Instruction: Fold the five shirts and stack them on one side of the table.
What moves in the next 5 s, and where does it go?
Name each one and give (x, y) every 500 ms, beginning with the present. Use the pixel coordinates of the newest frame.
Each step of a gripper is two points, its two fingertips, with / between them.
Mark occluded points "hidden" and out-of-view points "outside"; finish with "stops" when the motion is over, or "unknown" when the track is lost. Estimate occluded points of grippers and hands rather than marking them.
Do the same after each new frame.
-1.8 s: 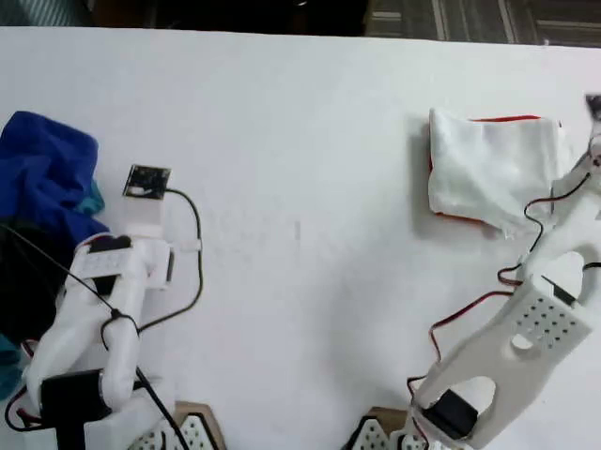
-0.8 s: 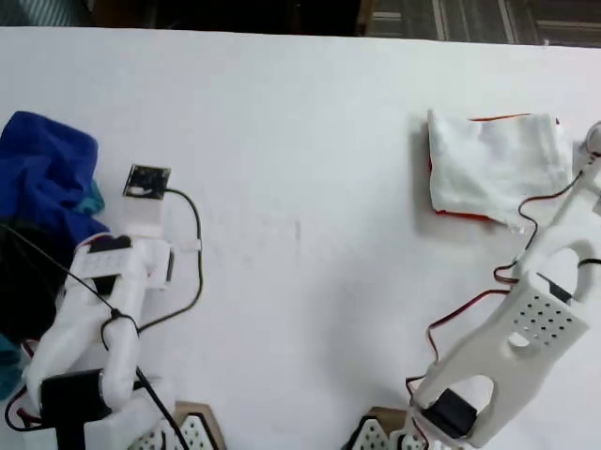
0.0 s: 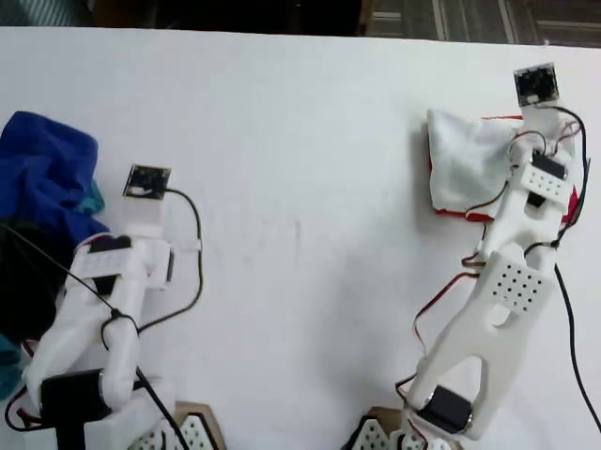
right gripper: (520, 164)/(545, 159) (533, 166)/(558, 166) (516, 147)/(543, 148) (493, 155)/(521, 157) (464, 205)/(491, 206) (434, 256)/(461, 255) (416, 286)/(443, 285) stops

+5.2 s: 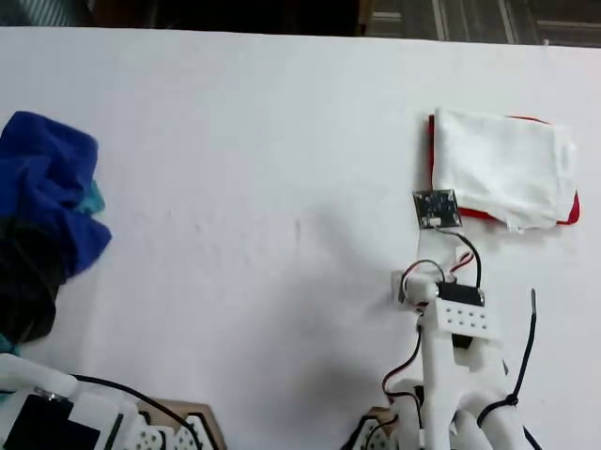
black shirt with white print: (23, 278) (23, 277) (48, 257) (125, 222) (230, 220) (224, 233) (204, 233) stops
left gripper: outside outside outside (131, 166)/(142, 169) (235, 161)/(245, 168) (225, 190)/(237, 198) (131, 202)/(144, 206) (211, 230)/(226, 233) (273, 255)/(293, 257) (268, 271)/(300, 273) (271, 269)/(297, 271)

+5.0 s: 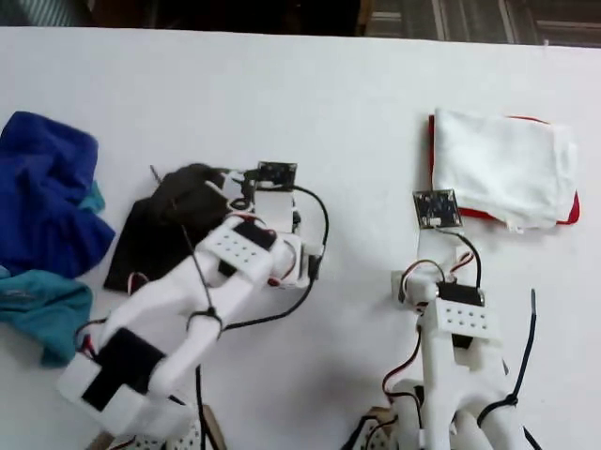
black shirt with white print: (202, 233) (199, 230) (183, 232) (160, 239) (155, 242) (155, 242) (153, 244) (212, 229) (270, 215) (315, 211) (301, 250)
left gripper: (271, 269)/(297, 271) (273, 254)/(281, 256) (207, 258)/(215, 260) (108, 281)/(116, 283) (90, 289)/(99, 291) (90, 289)/(99, 291) (93, 291)/(101, 292) (126, 252)/(134, 255) (159, 213)/(166, 218) (188, 191)/(193, 197) (197, 234)/(203, 241)
right gripper: (414, 290)/(441, 288) (414, 290)/(441, 288) (403, 278)/(430, 275) (385, 259)/(412, 253) (276, 181)/(300, 167) (173, 205)/(192, 186) (159, 231)/(166, 222) (241, 208)/(249, 201) (324, 185)/(333, 180) (386, 186)/(395, 181) (365, 281)/(373, 273)

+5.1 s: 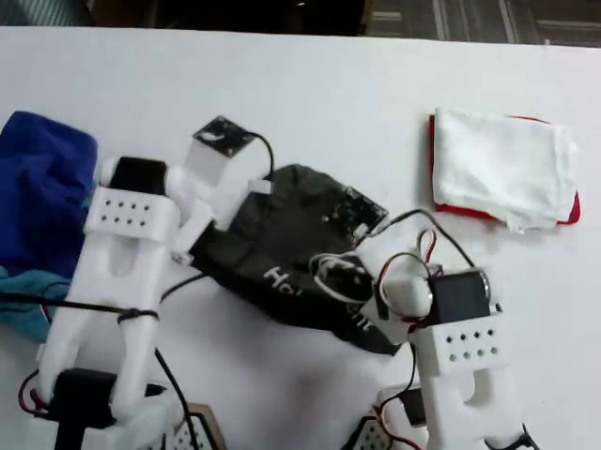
black shirt with white print: (299, 258) (300, 266) (295, 269) (295, 268) (295, 267) (295, 267) (294, 254) (291, 222) (288, 189) (290, 208) (294, 260)
left gripper: (199, 243)/(205, 249) (196, 274)/(202, 280) (163, 271)/(169, 278) (163, 277)/(169, 284) (163, 281)/(169, 288) (163, 281)/(169, 288) (162, 264)/(168, 270) (159, 220)/(165, 226) (156, 177)/(163, 183) (165, 200)/(171, 205) (181, 267)/(188, 273)
right gripper: (361, 300)/(368, 292) (361, 300)/(368, 292) (377, 276)/(397, 253) (327, 204)/(350, 185) (291, 169)/(312, 154) (275, 187)/(288, 177) (282, 181)/(290, 175) (323, 140)/(332, 134) (364, 99)/(374, 93) (377, 160)/(387, 155) (372, 290)/(380, 284)

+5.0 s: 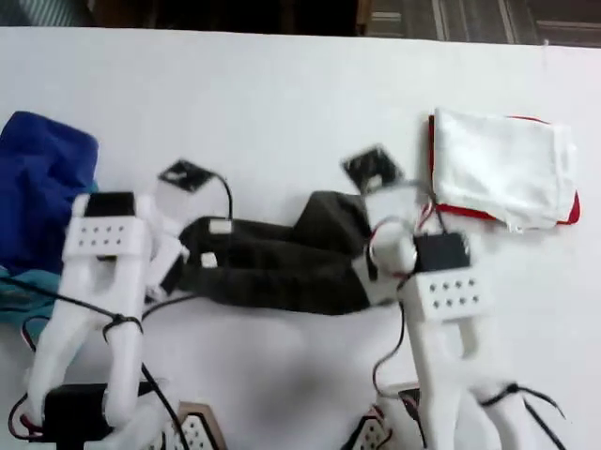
black shirt with white print: (294, 260) (300, 264) (306, 268) (306, 268) (307, 260) (311, 209) (307, 190) stops
left gripper: (181, 267)/(188, 273) (181, 276)/(188, 282) (181, 285)/(188, 291) (181, 285)/(188, 291) (181, 279)/(188, 285) (180, 241)/(186, 247) (179, 243)/(187, 248) (177, 254)/(185, 258) (175, 260)/(183, 262) stops
right gripper: (372, 290)/(380, 284) (371, 272)/(389, 262) (370, 254)/(398, 240) (359, 241)/(381, 232) (362, 223)/(372, 219) (379, 151)/(388, 148) (377, 141)/(388, 138) (381, 171)/(395, 166) (387, 203)/(405, 196) (364, 199)/(386, 194) (353, 213)/(377, 210)

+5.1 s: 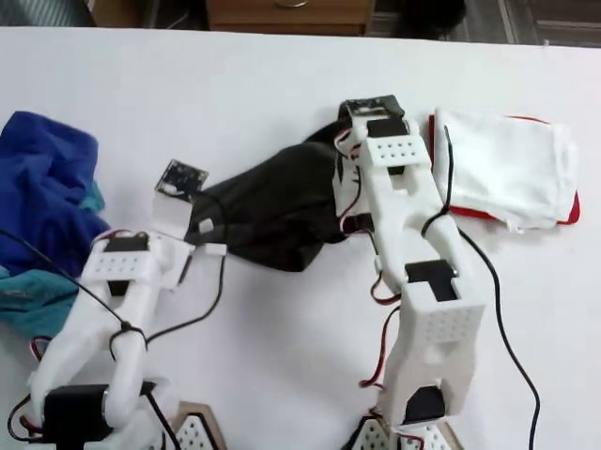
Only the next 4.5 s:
black shirt with white print: (306, 193) (307, 195) (308, 196) (309, 198) (309, 198) (309, 198) (310, 197) (312, 195) (290, 189) (289, 194)
left gripper: (175, 262)/(183, 264) (175, 262)/(183, 264) (175, 262)/(183, 264) (175, 262)/(183, 264) (175, 262)/(183, 264) (175, 262)/(183, 264) (175, 262)/(183, 264) (175, 261)/(183, 263) (155, 195)/(162, 201) (134, 175)/(142, 183)
right gripper: (352, 217)/(376, 215) (357, 226)/(378, 223) (362, 234)/(381, 231) (367, 242)/(383, 239) (371, 245)/(384, 242) (375, 249)/(385, 246) (384, 242)/(393, 239) (395, 223)/(404, 220) (408, 155)/(418, 152) (448, 139)/(460, 135)

